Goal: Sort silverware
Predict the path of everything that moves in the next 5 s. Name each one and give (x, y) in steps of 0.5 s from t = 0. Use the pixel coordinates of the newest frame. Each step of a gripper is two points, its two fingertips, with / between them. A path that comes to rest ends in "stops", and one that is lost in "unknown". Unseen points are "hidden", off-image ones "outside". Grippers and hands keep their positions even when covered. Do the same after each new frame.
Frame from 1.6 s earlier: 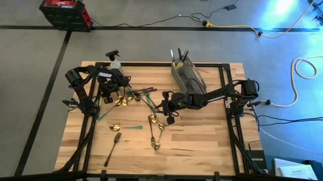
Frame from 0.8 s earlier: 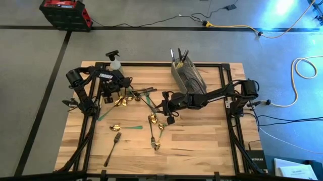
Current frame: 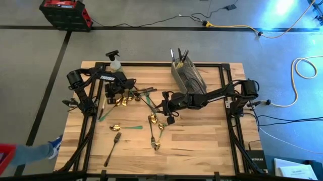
cream-handled knife: (103, 107) (105, 106) (108, 106) (111, 104) (114, 103) (117, 102) stops
robot's left gripper: (106, 92)/(106, 94) (111, 91)/(111, 93) (114, 91)/(114, 93) (124, 90)/(124, 92) (133, 93)/(134, 95) (123, 98)/(125, 99) (129, 107)/(131, 108) (128, 126)/(128, 128) (128, 127)/(129, 129) (122, 106)/(124, 107) (119, 98)/(121, 99)
robot's right gripper: (155, 111)/(155, 108) (155, 111)/(155, 108) (155, 111)/(155, 108) (156, 112)/(155, 109) (155, 102)/(155, 99) (147, 92)/(147, 89) (130, 87)/(129, 84) (123, 87)/(123, 84) (122, 87)/(122, 84) (129, 87)/(129, 87) (140, 96)/(140, 96)

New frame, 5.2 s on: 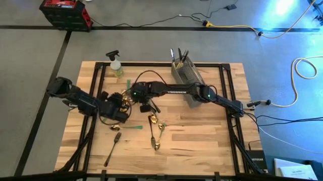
robot's left gripper: (118, 94)/(120, 95) (121, 94)/(123, 95) (124, 97)/(125, 98) (123, 95)/(125, 96) (122, 93)/(124, 94) (123, 91)/(125, 92) (126, 91)/(129, 93) (124, 90)/(127, 94) (124, 91)/(126, 94) (124, 92)/(125, 93) (128, 87)/(129, 89)
robot's right gripper: (140, 99)/(140, 99) (141, 94)/(141, 94) (136, 93)/(136, 93) (136, 92)/(136, 92) (139, 98)/(139, 97) (139, 100)/(139, 97) (140, 100)/(140, 98) (140, 101)/(140, 98) (141, 103)/(140, 100) (140, 103)/(140, 100) (145, 97)/(145, 96)

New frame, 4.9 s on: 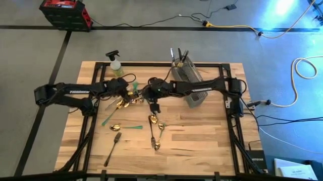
cream-handled knife: (119, 100) (126, 91) (132, 85) (137, 85) (139, 91) (139, 101) (139, 104) stops
robot's left gripper: (127, 89)/(128, 91) (130, 81)/(131, 82) (135, 78)/(136, 79) (138, 72)/(139, 73) (140, 75)/(140, 76) (142, 87)/(142, 87) (142, 90)/(142, 90) stops
robot's right gripper: (143, 98)/(143, 95) (152, 102)/(152, 101) (154, 106)/(154, 106) (156, 107)/(156, 107) (154, 98)/(153, 97) (148, 101)/(146, 104) (141, 102)/(139, 106) (140, 101)/(138, 105) (138, 100)/(136, 103) stops

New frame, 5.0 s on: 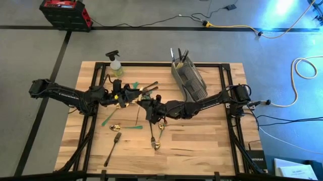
cream-handled knife: (139, 106) (139, 105) (145, 100) (157, 86) (173, 67) hidden hidden hidden hidden (179, 60) (180, 60)
robot's left gripper: (142, 91)/(142, 92) (142, 90)/(142, 92) (141, 89)/(140, 94) (137, 86)/(138, 92) (146, 102)/(146, 110) (148, 116)/(147, 125) (147, 120)/(145, 129) (147, 119)/(145, 128) (147, 118)/(146, 127) stops
robot's right gripper: (138, 101)/(137, 101) (138, 100)/(138, 100) (144, 93)/(144, 93) (158, 85)/(158, 84) (168, 56)/(169, 55) (176, 52)/(177, 51) (178, 52)/(180, 50) (177, 51)/(179, 50) (174, 51)/(175, 50) (178, 59)/(178, 59) (181, 50)/(181, 50)

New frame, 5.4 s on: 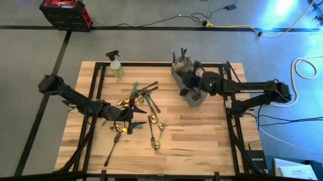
black fork: (152, 102) (152, 102) (152, 102) (152, 102) (152, 102) (152, 102) (155, 103) (155, 103) (156, 105) (158, 107) (166, 99)
robot's left gripper: (147, 113)/(147, 122) (149, 109)/(149, 117) (144, 95)/(146, 102) (150, 91)/(150, 98) (153, 95)/(150, 102) (154, 93)/(152, 100) (155, 95)/(153, 102) (154, 99)/(153, 102) (153, 106)/(153, 106) (155, 105)/(155, 105) (160, 100)/(160, 100)
robot's right gripper: (176, 71)/(176, 71) (172, 107)/(172, 107) (172, 110)/(172, 110) (173, 110)/(173, 110) (176, 110)/(176, 110) (176, 110)/(176, 110) (176, 110)/(176, 110) (176, 110)/(176, 110) (176, 110)/(176, 110) (177, 110)/(177, 110) (191, 99)/(191, 99)

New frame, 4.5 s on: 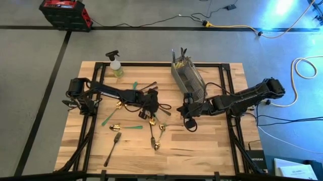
black fork: (158, 107) (166, 99) (172, 82) (177, 64) (181, 62) (181, 73) (182, 77) (183, 78) stops
robot's left gripper: (155, 105)/(155, 105) (160, 100)/(160, 100) (172, 80)/(172, 80) (178, 64)/(178, 64) (180, 58)/(180, 58) (181, 66)/(181, 66) (182, 71)/(182, 71) (184, 74)/(182, 73) (190, 54)/(189, 55) (160, 66)/(161, 71) (149, 80)/(149, 83)
robot's right gripper: (177, 110)/(177, 110) (191, 99)/(191, 99) (200, 103)/(200, 103) (201, 106)/(201, 106) (200, 108)/(200, 108) (200, 109)/(200, 109) (199, 109)/(199, 109) (199, 110)/(199, 110) (199, 109)/(199, 109) (198, 109)/(198, 109) (196, 108)/(196, 108)

